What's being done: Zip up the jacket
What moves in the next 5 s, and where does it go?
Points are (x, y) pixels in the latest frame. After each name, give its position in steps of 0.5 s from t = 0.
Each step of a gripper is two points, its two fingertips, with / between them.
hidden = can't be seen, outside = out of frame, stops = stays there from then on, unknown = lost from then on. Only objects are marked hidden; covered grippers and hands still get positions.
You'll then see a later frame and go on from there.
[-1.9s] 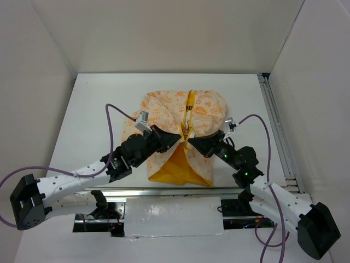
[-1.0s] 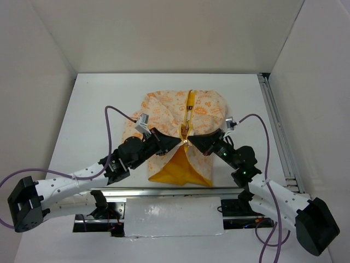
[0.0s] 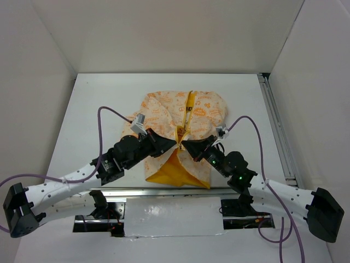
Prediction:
robot's left gripper: (175, 141)/(175, 141) (176, 144)/(176, 144) (175, 142)/(175, 142) (178, 143)/(178, 143) (162, 148)/(162, 148) (125, 155)/(125, 155) (125, 141)/(125, 141) (127, 140)/(127, 140) (128, 141)/(128, 141) (131, 140)/(131, 140) (132, 140)/(132, 140)
robot's right gripper: (183, 140)/(183, 140) (179, 146)/(181, 145) (180, 150)/(184, 147) (180, 150)/(180, 150) (183, 155)/(186, 155) (159, 157)/(167, 157) (154, 158)/(167, 158) (157, 165)/(165, 165) (162, 166)/(163, 166) (170, 167)/(170, 167) (171, 167)/(178, 166)

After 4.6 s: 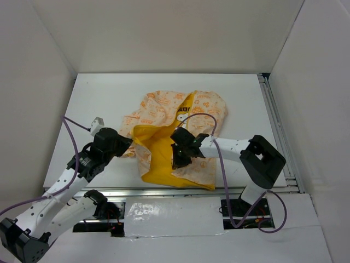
robot's left gripper: (131, 139)/(131, 139) (133, 140)/(133, 140) (133, 140)/(133, 140) (130, 142)/(130, 142) (128, 142)/(128, 142) (129, 142)/(129, 142) (134, 139)/(134, 139) (151, 134)/(151, 134) (159, 135)/(159, 135) (163, 135)/(163, 135) (164, 133)/(164, 133)
robot's right gripper: (173, 168)/(174, 168) (170, 164)/(177, 163) (165, 162)/(172, 161) (156, 163)/(169, 161) (158, 165)/(171, 164) (167, 166)/(168, 166) (174, 163)/(174, 163) (169, 151)/(169, 151) (170, 145)/(170, 145) stops

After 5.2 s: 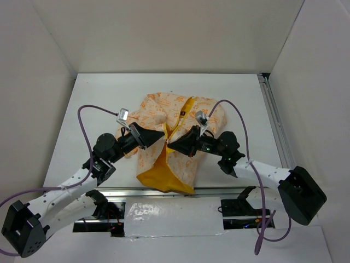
robot's left gripper: (163, 132)/(163, 132) (164, 132)/(164, 132) (166, 133)/(166, 133) (166, 134)/(168, 134) (168, 136)/(169, 136) (168, 138)/(168, 138) (169, 140)/(169, 140) (172, 146)/(172, 146) (173, 147)/(173, 147) (173, 150)/(173, 150) (175, 150)/(175, 150)
robot's right gripper: (168, 144)/(168, 144) (168, 142)/(168, 142) (169, 139)/(169, 139) (169, 142)/(169, 142) (169, 141)/(169, 141) (170, 139)/(170, 139) (170, 141)/(170, 141) (175, 144)/(175, 144) (175, 145)/(175, 144) (175, 142)/(175, 142) (177, 139)/(177, 139)

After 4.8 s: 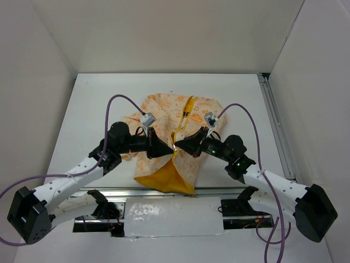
robot's right gripper: (175, 141)/(175, 141) (179, 136)/(179, 136) (180, 136)/(180, 136) (180, 143)/(191, 140) (172, 158)/(180, 149) (171, 154)/(180, 145) (172, 150)/(181, 140) (171, 148)/(179, 139) (169, 161)/(174, 151) (169, 155)/(175, 147) (169, 152)/(171, 148)

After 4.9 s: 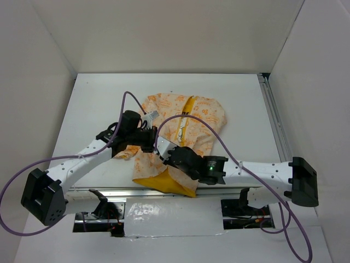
robot's left gripper: (167, 152)/(167, 152) (168, 152)/(168, 152) (168, 154)/(168, 154) (168, 154)/(168, 154) (168, 155)/(168, 155) (168, 155)/(168, 155) (161, 151)/(172, 152) (162, 158)/(171, 161) (164, 161)/(174, 162) (167, 158)/(170, 158) (169, 156)/(169, 156)
robot's right gripper: (169, 152)/(171, 148) (171, 146)/(171, 146) (169, 148)/(170, 147) (171, 150)/(173, 147) (170, 150)/(172, 148) (170, 149)/(170, 149) (173, 145)/(173, 145) (170, 149)/(170, 149) (174, 157)/(174, 157) stops

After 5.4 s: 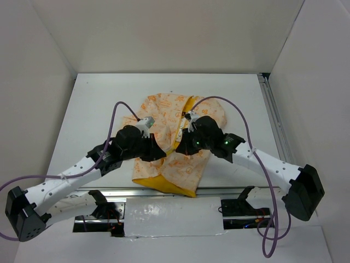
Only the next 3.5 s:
orange patterned jacket with yellow lining: (173, 140) (172, 141) (175, 139) (180, 132) (182, 128) stops
robot's left gripper: (165, 154)/(165, 154) (152, 147)/(152, 147) (146, 144)/(146, 144) (152, 146)/(152, 146) (147, 164)/(161, 161) (130, 159)/(144, 150) (166, 133)/(177, 132) (151, 138)/(164, 132)
robot's right gripper: (177, 150)/(177, 150) (188, 128)/(188, 128) (207, 102)/(207, 102) (212, 84)/(212, 84) (218, 76)/(234, 78) (207, 114)/(223, 120) (197, 115)/(211, 121) (206, 115)/(220, 121)

